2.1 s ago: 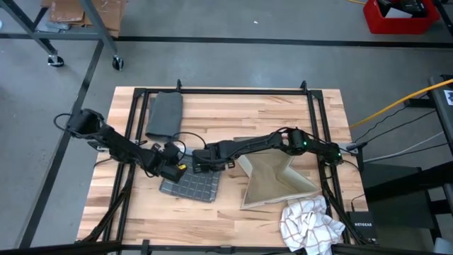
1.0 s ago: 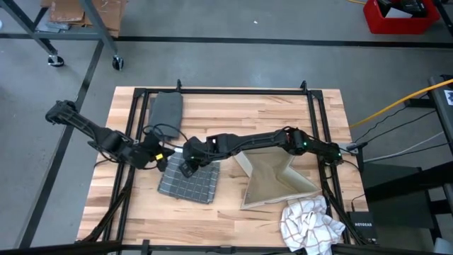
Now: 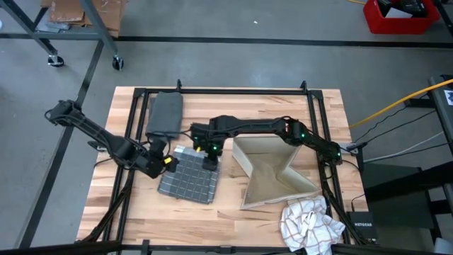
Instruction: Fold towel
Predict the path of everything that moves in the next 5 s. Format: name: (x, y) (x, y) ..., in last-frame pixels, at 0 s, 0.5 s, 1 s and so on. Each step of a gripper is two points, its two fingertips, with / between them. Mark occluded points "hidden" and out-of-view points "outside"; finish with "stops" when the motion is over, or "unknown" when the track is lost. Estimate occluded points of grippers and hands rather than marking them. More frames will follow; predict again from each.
robot's left gripper: (174, 160)/(179, 162) (173, 163)/(179, 164) (176, 173)/(179, 176) (168, 181)/(168, 185) (164, 175)/(168, 181) (164, 175)/(169, 181) (157, 181)/(162, 187) (158, 190)/(158, 198) (171, 190)/(167, 199) stops
robot's right gripper: (209, 167)/(211, 161) (209, 166)/(210, 160) (200, 165)/(202, 159) (212, 163)/(217, 157) (214, 184)/(221, 180) (207, 190)/(215, 190) (208, 197)/(216, 195) (207, 203)/(211, 196) (205, 206)/(204, 197) stops

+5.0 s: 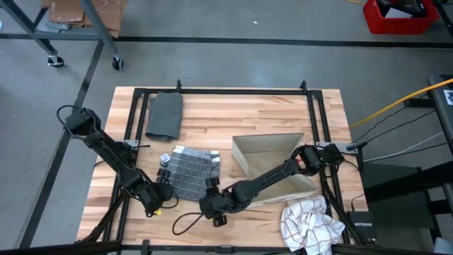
gray checked towel: (190, 175) (191, 175) (191, 174) (191, 174) (191, 174) (191, 175) (190, 177) (186, 186) (181, 197) (178, 191) (177, 200)
robot's left gripper: (172, 190)/(170, 199) (174, 192)/(171, 201) (174, 192)/(171, 201) (174, 192)/(171, 200) (174, 191)/(171, 200) (174, 191)/(171, 200) (174, 191)/(171, 200) (165, 208)/(165, 208) (156, 215)/(156, 215) (155, 200)/(155, 200) (156, 215)/(156, 215)
robot's right gripper: (208, 205)/(206, 197) (209, 205)/(208, 197) (216, 203)/(214, 195) (193, 193)/(194, 184) (195, 205)/(195, 196) (207, 206)/(207, 198) (209, 210)/(209, 202) (207, 213)/(207, 212) (200, 218)/(200, 218) (198, 213)/(198, 213) (199, 214)/(199, 213)

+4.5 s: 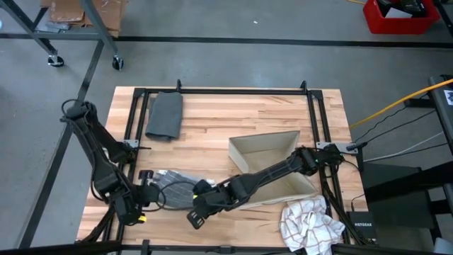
gray checked towel: (178, 191) (177, 200) (176, 208) (176, 211) (177, 212) (178, 212) (183, 199) (185, 199) (185, 195) (184, 192) (183, 190)
robot's left gripper: (155, 200)/(155, 200) (156, 215)/(156, 215) (159, 221)/(159, 221) (156, 228)/(156, 228) (159, 217)/(159, 217) (154, 215)/(154, 215) (159, 202)/(159, 202) (166, 193)/(166, 193) (169, 183)/(169, 184) (165, 168)/(170, 173) (172, 157)/(176, 160)
robot's right gripper: (198, 213)/(198, 213) (199, 214)/(199, 213) (204, 208)/(205, 208) (206, 231)/(206, 230) (206, 223)/(206, 223) (199, 228)/(200, 227) (207, 212)/(207, 212) (207, 206)/(208, 205) (209, 197)/(210, 197) (209, 196)/(217, 193) (206, 193)/(212, 188)

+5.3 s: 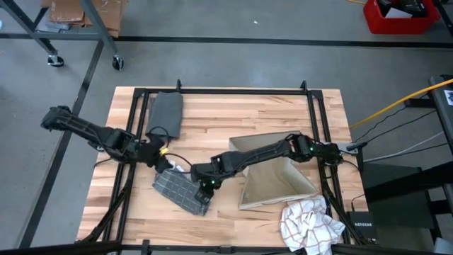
gray checked towel: (183, 189) (185, 189) (186, 188) (183, 183) (172, 177) (166, 174) (166, 174) (168, 174) (175, 174) (178, 171) (178, 169)
robot's left gripper: (170, 165)/(173, 167) (168, 193)/(171, 194) (183, 200)/(187, 198) (187, 185)/(191, 184) (158, 179)/(163, 183) (152, 167)/(156, 170) (147, 174)/(152, 176) (148, 173)/(154, 174) (164, 172)/(169, 173) (172, 166)/(177, 168) (162, 160)/(168, 162)
robot's right gripper: (204, 196)/(208, 189) (213, 191)/(216, 184) (211, 182)/(213, 175) (211, 191)/(214, 184) (202, 199)/(205, 193) (178, 179)/(184, 176) (179, 175)/(185, 174) (180, 178)/(186, 177) (185, 185)/(192, 183) (186, 194)/(193, 192) (184, 190)/(190, 189)

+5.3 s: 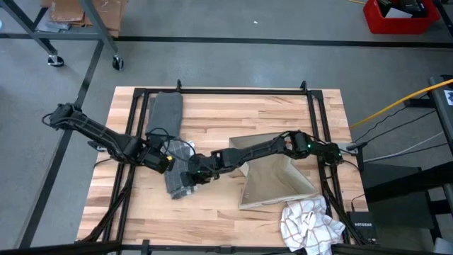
gray checked towel: (179, 169) (180, 169) (180, 169) (180, 169) (180, 169) (181, 169) (181, 170) (182, 170) (177, 158) (172, 138) (170, 124)
robot's left gripper: (161, 159)/(167, 161) (152, 161)/(158, 163) (160, 166)/(166, 167) (159, 163)/(165, 163) (162, 161)/(168, 161) (167, 163)/(172, 162) (172, 165)/(177, 165) (176, 165)/(176, 165) (174, 152)/(175, 152) (171, 135)/(171, 135) (170, 117)/(170, 117)
robot's right gripper: (186, 184)/(193, 183) (190, 172)/(197, 169) (193, 176)/(200, 174) (191, 175)/(198, 174) (188, 175)/(195, 174) (190, 184)/(197, 184) (187, 185)/(194, 185) (186, 182)/(187, 182) (182, 167)/(182, 167) (176, 146)/(177, 147) (177, 127)/(177, 127)

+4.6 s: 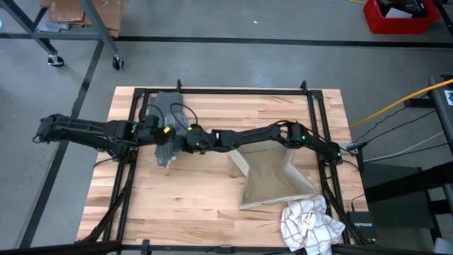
gray checked towel: (171, 135) (169, 121) (168, 111) (167, 115) (164, 116) (163, 117) (162, 117) (163, 117) (162, 119) (160, 123) (166, 129)
robot's left gripper: (171, 133)/(171, 133) (170, 112)/(170, 112) (163, 104)/(163, 104) (159, 108)/(159, 108) (153, 109)/(153, 109) (150, 108)/(151, 108) (146, 108)/(153, 108) (151, 102)/(157, 103) (149, 123)/(155, 125) (150, 130)/(156, 130) (161, 144)/(166, 145)
robot's right gripper: (176, 144)/(176, 144) (176, 121)/(176, 121) (179, 109)/(180, 109) (174, 116)/(175, 116) (171, 118)/(175, 119) (168, 128)/(174, 130) (163, 134)/(167, 135) (160, 123)/(164, 124) (158, 105)/(160, 106) (153, 97)/(156, 96) (153, 96)/(155, 95)

